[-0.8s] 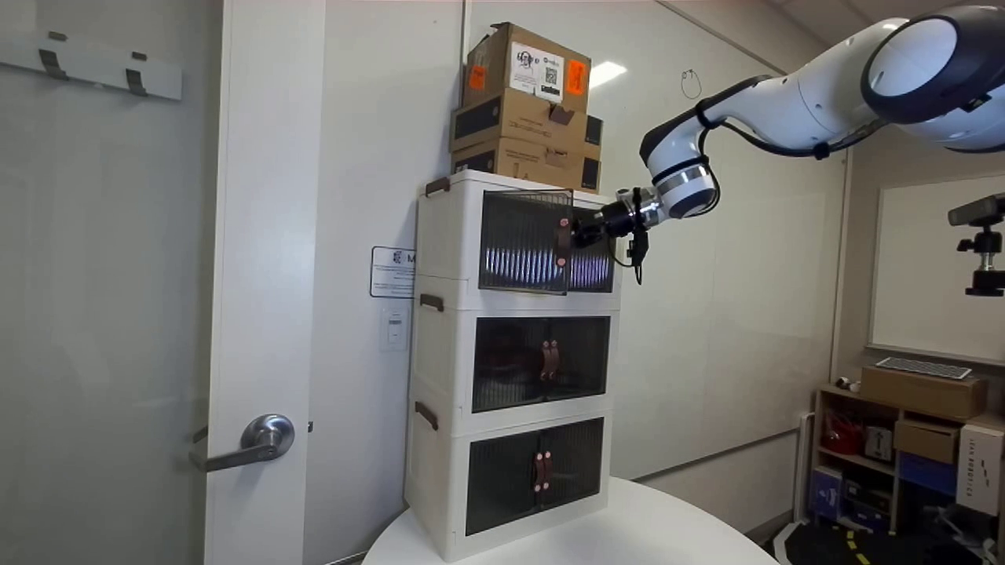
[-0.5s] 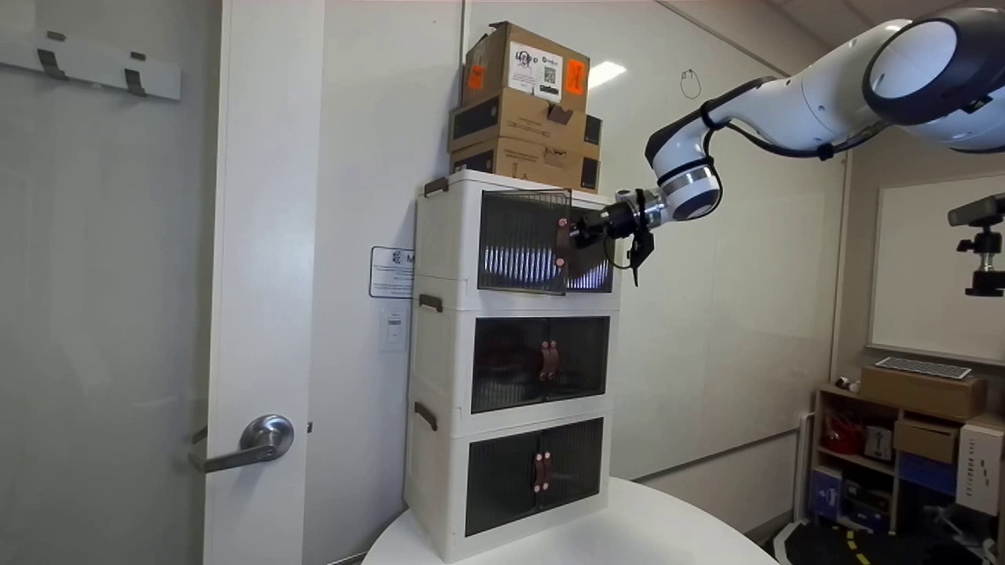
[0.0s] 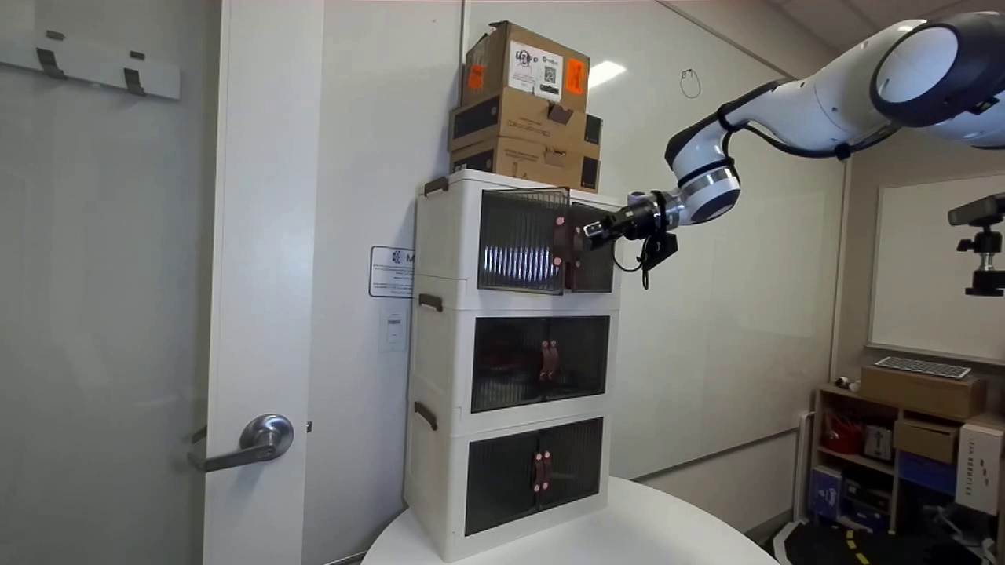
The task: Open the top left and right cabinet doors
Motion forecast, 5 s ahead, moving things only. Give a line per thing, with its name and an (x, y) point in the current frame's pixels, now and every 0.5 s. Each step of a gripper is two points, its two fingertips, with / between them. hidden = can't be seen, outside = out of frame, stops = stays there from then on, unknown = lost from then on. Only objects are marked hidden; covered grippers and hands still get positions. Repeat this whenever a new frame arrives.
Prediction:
ribbed translucent cabinet door: (594, 250) (604, 250) (611, 250) (611, 250) (611, 250) (611, 250) (611, 250) (614, 250) (618, 251) (635, 251) (649, 253)
gripper: (575, 251)/(585, 237) (597, 250)/(609, 234) (637, 247)/(638, 230) (652, 229)/(638, 213) (689, 194)/(663, 184) (692, 175)/(664, 164) (643, 191)/(612, 186) (637, 200)/(602, 205) (659, 200)/(621, 212) (682, 202)/(643, 217) (721, 195)/(684, 215)

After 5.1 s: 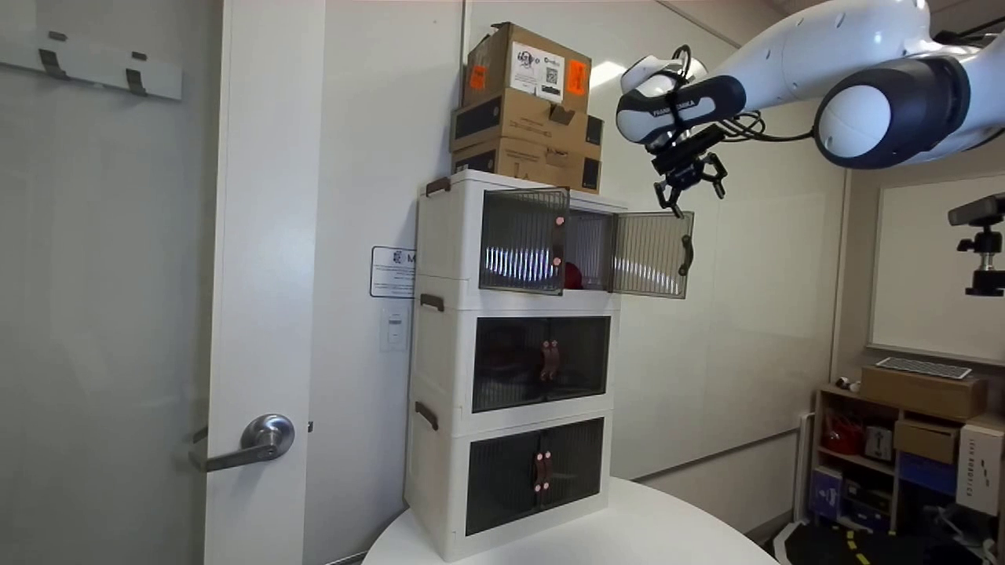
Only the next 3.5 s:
gripper: (722, 196)/(686, 216) (700, 159)/(664, 173) (657, 130)/(623, 133) (609, 190)/(584, 188) (627, 221)/(616, 212) (718, 263)/(712, 247) (770, 279)/(746, 269) (762, 272)/(735, 265)

